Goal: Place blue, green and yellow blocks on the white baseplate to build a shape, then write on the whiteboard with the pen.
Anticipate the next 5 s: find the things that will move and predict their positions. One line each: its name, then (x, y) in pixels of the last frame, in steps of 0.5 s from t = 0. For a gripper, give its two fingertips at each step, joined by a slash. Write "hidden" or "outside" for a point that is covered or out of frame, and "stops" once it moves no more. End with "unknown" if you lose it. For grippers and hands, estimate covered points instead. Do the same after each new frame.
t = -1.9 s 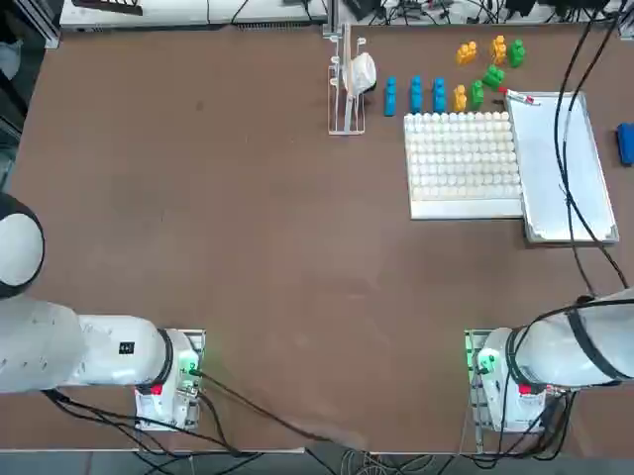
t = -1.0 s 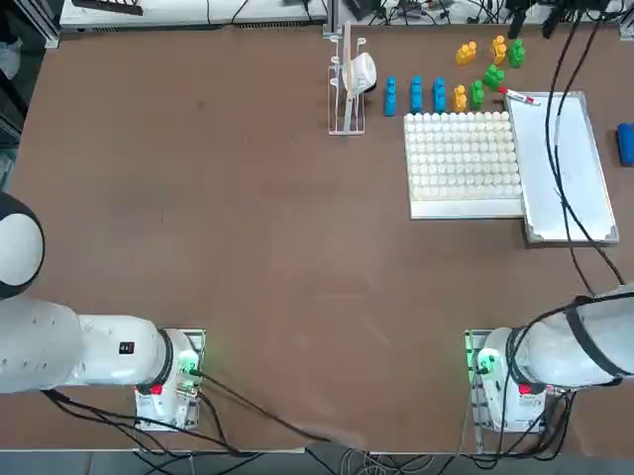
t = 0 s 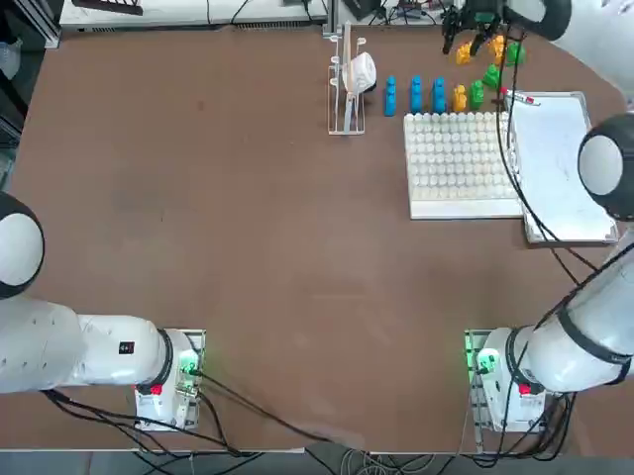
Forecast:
blue block: (439, 95) (439, 95) (439, 95) (438, 95) (438, 95) (438, 95) (441, 95) (441, 90) (446, 82) (461, 73) (481, 81)
right gripper: (446, 52)/(473, 54) (432, 63)/(456, 65) (427, 80)/(450, 82) (425, 90)/(448, 92) (426, 93)/(449, 95) (429, 97)/(449, 99) (434, 97)/(446, 98) (435, 88)/(447, 89) (441, 76)/(453, 77) (456, 67)/(468, 68) (475, 81)/(487, 73)

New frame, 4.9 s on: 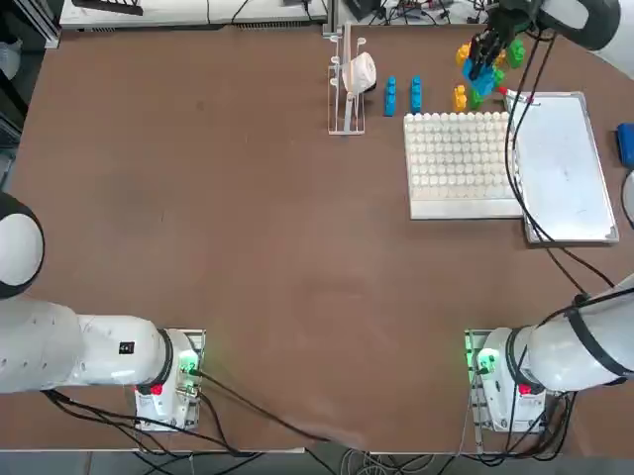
blue block: (479, 76) (487, 94) (501, 113) (500, 130) (487, 149) (478, 168) (475, 177) (474, 183) (472, 185) stops
right gripper: (473, 75)/(485, 68) (483, 98)/(492, 86) (498, 117)/(505, 105) (498, 137)/(504, 124) (488, 157)/(491, 143) (481, 178)/(482, 164) (478, 187)/(479, 173) (477, 193)/(478, 179) (475, 194)/(476, 181) stops

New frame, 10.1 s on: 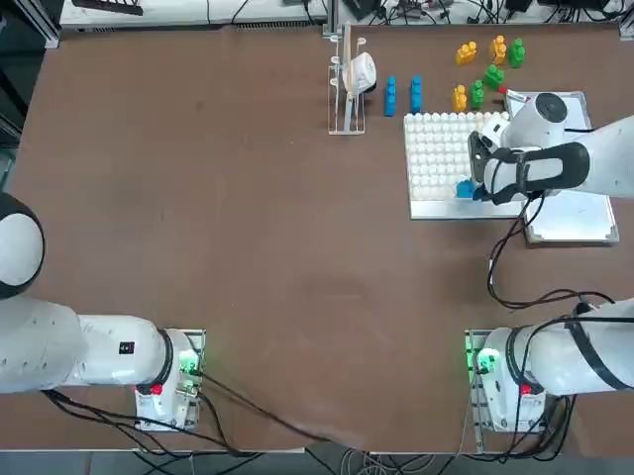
right gripper: (474, 199)/(475, 185) (474, 200)/(475, 184) (478, 206)/(478, 179) (480, 191)/(479, 161) (477, 161)/(477, 131) (467, 116)/(474, 92) (453, 91)/(470, 77) (448, 93)/(468, 88) (451, 99)/(469, 95) (454, 104)/(469, 100) (454, 103)/(468, 101)

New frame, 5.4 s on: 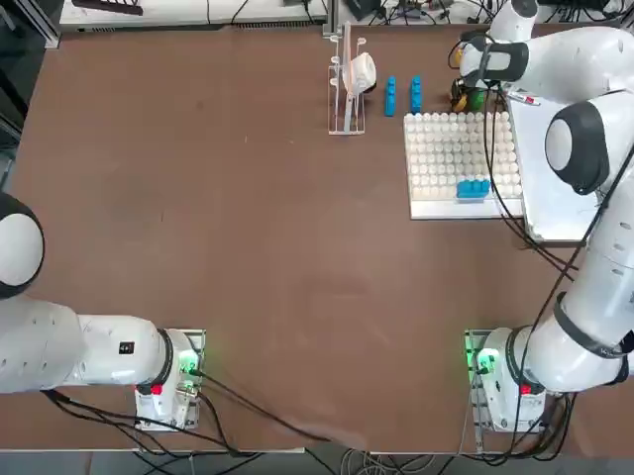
yellow block: (460, 98) (459, 98) (459, 122) (463, 152) (466, 165) (466, 168) stops
right gripper: (454, 103)/(467, 101) (453, 102)/(466, 99) (453, 125)/(467, 122) (457, 155)/(471, 153) (459, 167)/(474, 166) (459, 170)/(474, 169) (458, 173)/(473, 173) (457, 176)/(472, 175) (456, 178)/(471, 176) (456, 178)/(472, 176) (450, 173)/(473, 172)

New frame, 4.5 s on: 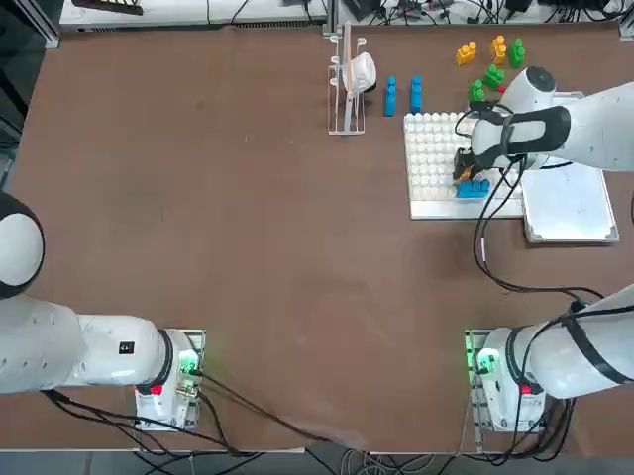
right gripper: (456, 178)/(472, 176) (450, 173)/(473, 172) (448, 156)/(473, 156) (445, 126)/(470, 127) (432, 105)/(455, 107) (409, 96)/(432, 98) (408, 98)/(429, 100) (408, 101)/(426, 102) (408, 104)/(424, 105) (407, 100)/(420, 101) (408, 99)/(421, 100)

